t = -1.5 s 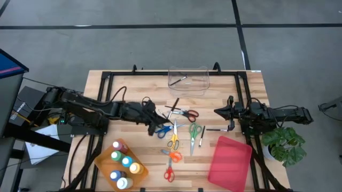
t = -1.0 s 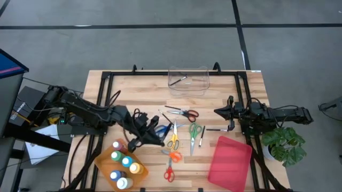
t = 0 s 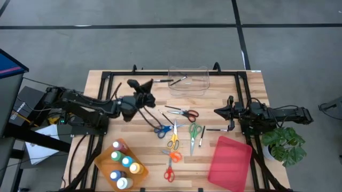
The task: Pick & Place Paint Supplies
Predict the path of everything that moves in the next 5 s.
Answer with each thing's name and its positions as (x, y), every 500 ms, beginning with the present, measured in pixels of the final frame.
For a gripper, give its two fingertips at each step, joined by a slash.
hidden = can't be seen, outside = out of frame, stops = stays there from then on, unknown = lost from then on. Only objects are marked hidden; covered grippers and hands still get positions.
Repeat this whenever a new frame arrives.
wide black paintbrush: (162, 81) (161, 75) (159, 69) (177, 62) (191, 68) (189, 78) (188, 81) stops
robot's left gripper: (152, 81)/(152, 81) (150, 74)/(150, 74) (149, 72)/(149, 72) (169, 61)/(169, 62) (182, 68)/(182, 68) (184, 78)/(184, 78) (183, 80)/(183, 80) (183, 80)/(183, 80) (183, 79)/(183, 80) (184, 77)/(184, 79) (184, 73)/(185, 76)

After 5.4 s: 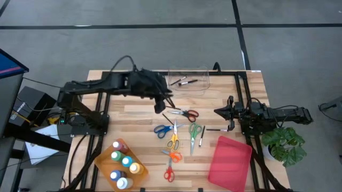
thin black paintbrush: (166, 117) (166, 117) (166, 117) (166, 117) (166, 117) (167, 114) (168, 111) (168, 112) (171, 111) (178, 120) (172, 150)
robot's left gripper: (172, 91)/(172, 94) (160, 100)/(161, 102) (159, 102)/(159, 102) (159, 107)/(159, 108) (160, 108)/(159, 114) (158, 109)/(158, 113) (157, 111)/(157, 111) (157, 114)/(157, 114) (162, 111)/(162, 111) (172, 120)/(172, 120) (167, 146)/(167, 146)

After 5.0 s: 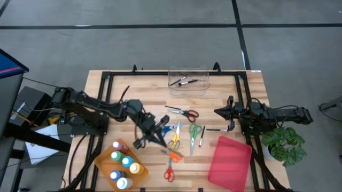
thin black paintbrush: (172, 150) (163, 163) (172, 138) (182, 110) (184, 97) (185, 84) (184, 83) (184, 85) (183, 88) (185, 93) (186, 94)
robot's left gripper: (167, 146)/(167, 146) (156, 163)/(156, 163) (171, 142)/(171, 142) (177, 85)/(177, 86) (176, 78)/(176, 78) (179, 78)/(179, 78) (178, 82)/(178, 82) (176, 84)/(176, 84) (177, 83)/(177, 84) (179, 79)/(180, 81) (167, 68)/(167, 68)

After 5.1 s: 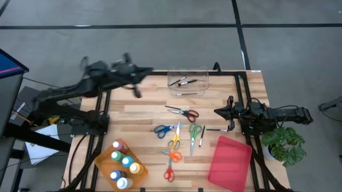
robot's left gripper: (155, 68)/(155, 68) (126, 82)/(126, 82) (131, 93)/(131, 93) (133, 99)/(133, 99) (128, 102)/(128, 102) (130, 105)/(130, 105) (135, 111)/(135, 111) stops
robot's right gripper: (214, 111)/(214, 110) (214, 111)/(214, 110) (214, 110)/(214, 110) (214, 110)/(214, 110) (214, 110)/(214, 110) (214, 111)/(214, 110) (214, 112)/(214, 109) (214, 110)/(215, 105) (215, 99)/(218, 93) (198, 101)/(201, 94) (205, 117)/(207, 112)

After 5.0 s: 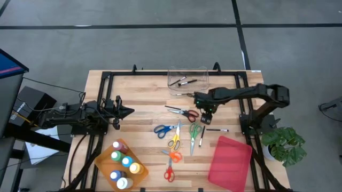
black paintbrush with dark bristles: (217, 130) (217, 130) (217, 130) (217, 130) (217, 130) (217, 130) (217, 130) (215, 131) (208, 135) stops
robot's right gripper: (205, 117)/(207, 112) (214, 127)/(215, 120) (222, 129)/(224, 122) (220, 126)/(222, 120) (210, 120)/(211, 115) (209, 127)/(211, 120) (211, 130)/(211, 129) (207, 127)/(207, 127) (203, 121)/(203, 120) (211, 129)/(210, 124) (213, 130)/(211, 125)

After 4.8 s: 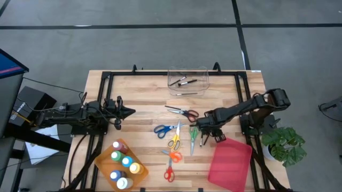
black paintbrush with dark bristles: (208, 135) (208, 135) (205, 134) (202, 132) (201, 128) (197, 115) (188, 99) (191, 88) (192, 72) (188, 77) (187, 81)
robot's right gripper: (213, 132)/(211, 126) (214, 129)/(212, 125) (213, 127)/(213, 127) (210, 127)/(210, 127) (208, 125)/(208, 125) (197, 114)/(197, 114) (191, 102)/(191, 102) (194, 91)/(194, 91) (196, 76)/(196, 76) (192, 78)/(192, 78) (194, 83)/(194, 83)

